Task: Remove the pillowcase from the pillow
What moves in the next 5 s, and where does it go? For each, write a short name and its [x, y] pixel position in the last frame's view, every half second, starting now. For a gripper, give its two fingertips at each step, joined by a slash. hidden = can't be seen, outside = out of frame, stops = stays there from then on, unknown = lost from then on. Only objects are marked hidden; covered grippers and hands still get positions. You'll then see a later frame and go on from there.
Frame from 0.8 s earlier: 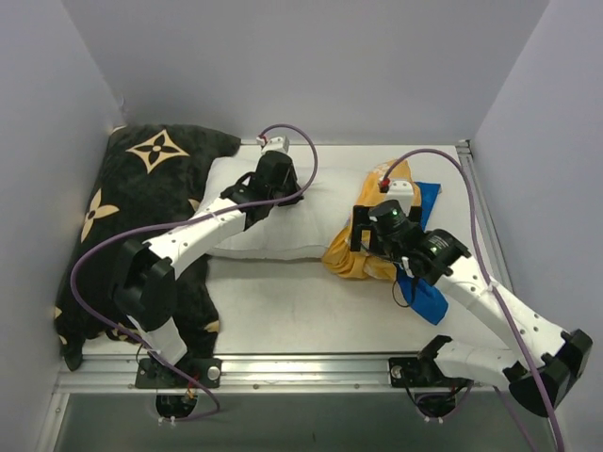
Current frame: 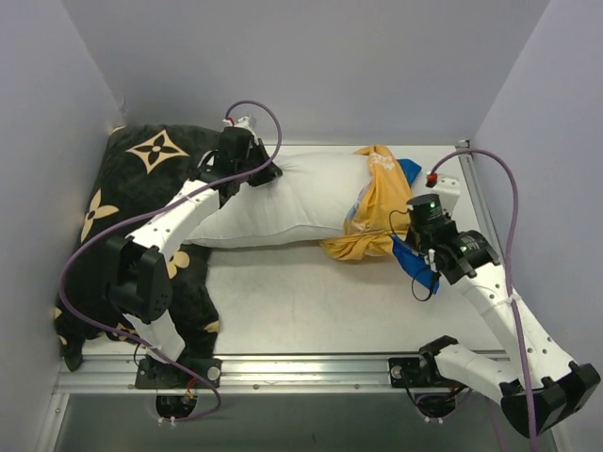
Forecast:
white pillow: [295, 199] [295, 199] [293, 197] [294, 196] [294, 199] [292, 203] [298, 204] [309, 213] [313, 223] [308, 227] [302, 243]
yellow and blue pillowcase: [383, 214] [391, 213] [382, 206] [386, 204] [406, 202] [432, 195] [451, 181] [460, 184] [461, 199] [449, 211] [454, 207]
robot's left gripper: [278, 170]/[278, 170] [277, 171]/[277, 171] [275, 172]/[275, 172] [275, 172]/[275, 172] [269, 169]/[269, 169] [270, 173]/[270, 173] [276, 178]/[276, 178] [290, 181]/[296, 180] [309, 172]/[328, 174] [359, 207]/[368, 209] [346, 226]/[351, 227]
robot's right gripper: [418, 231]/[418, 231] [433, 229]/[434, 229] [355, 234]/[393, 233] [367, 227]/[379, 227] [447, 231]/[447, 231] [457, 188]/[457, 188] [477, 152]/[478, 152] [497, 145]/[497, 145] [470, 170]/[471, 171] [453, 170]/[454, 170] [493, 147]/[493, 148]

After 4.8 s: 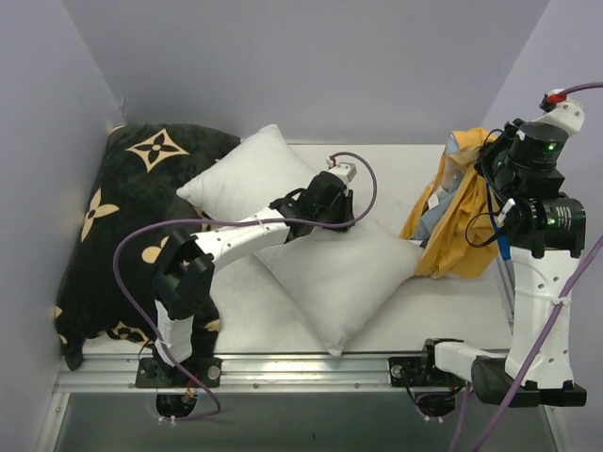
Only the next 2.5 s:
yellow and blue pillowcase: [459, 210] [444, 199] [427, 199] [417, 206] [419, 203] [420, 200]
robot's left gripper: [348, 221]/[354, 223] [342, 238]/[347, 240] [341, 235]/[352, 240] [322, 222]/[337, 228] [263, 233]/[281, 237] [246, 247]/[263, 251]
robot's right gripper: [485, 150]/[486, 150] [486, 135]/[487, 135] [422, 183]/[424, 184] [402, 181]/[433, 196] [371, 231]/[404, 236] [376, 247]/[408, 252]

